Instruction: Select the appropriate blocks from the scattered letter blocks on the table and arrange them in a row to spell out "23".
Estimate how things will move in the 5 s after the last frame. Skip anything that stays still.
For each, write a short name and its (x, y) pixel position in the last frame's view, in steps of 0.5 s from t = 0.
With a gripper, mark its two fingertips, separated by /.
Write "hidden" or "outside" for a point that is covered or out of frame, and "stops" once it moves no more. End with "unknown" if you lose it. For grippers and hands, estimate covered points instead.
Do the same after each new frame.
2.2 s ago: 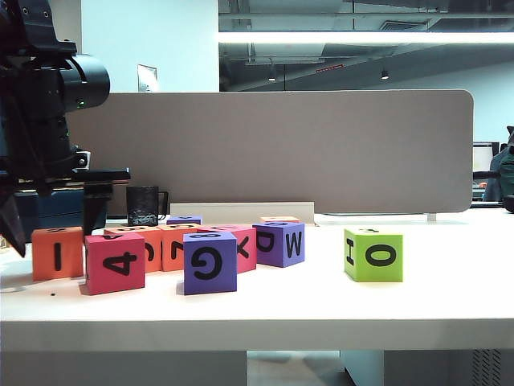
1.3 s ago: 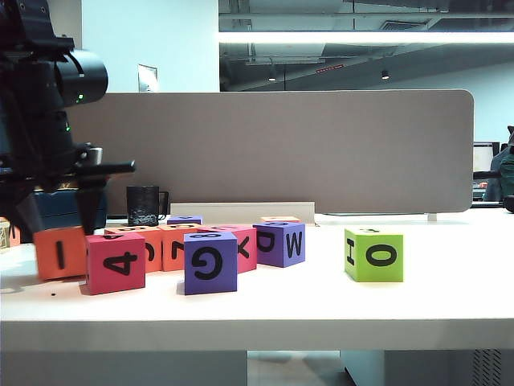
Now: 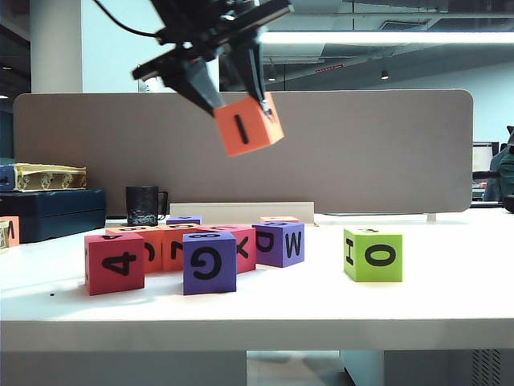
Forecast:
orange block with letter I: (249, 124) (279, 156) (290, 221) (302, 250) (309, 254) (316, 254) (323, 253) (332, 253) stops
robot's left gripper: (235, 126)/(260, 118) (269, 159)/(292, 151) (268, 240)/(302, 232) (293, 245)/(328, 236) (289, 251)/(342, 237) (295, 254)/(349, 236) (302, 246)/(356, 226) (311, 242)/(364, 220) (286, 215)/(337, 195) (188, 196)/(229, 195) (175, 185)/(214, 186)

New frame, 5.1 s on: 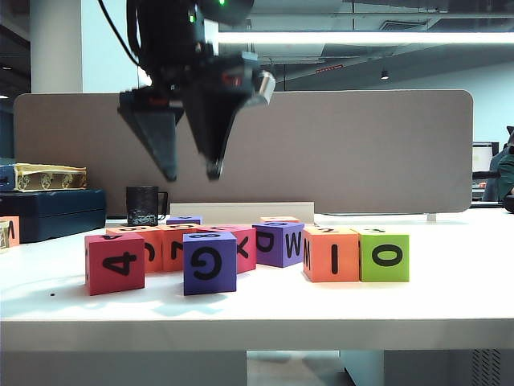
robot's left gripper: (176, 180)/(216, 178) (227, 61)/(228, 61) outside outside outside outside outside outside outside outside outside

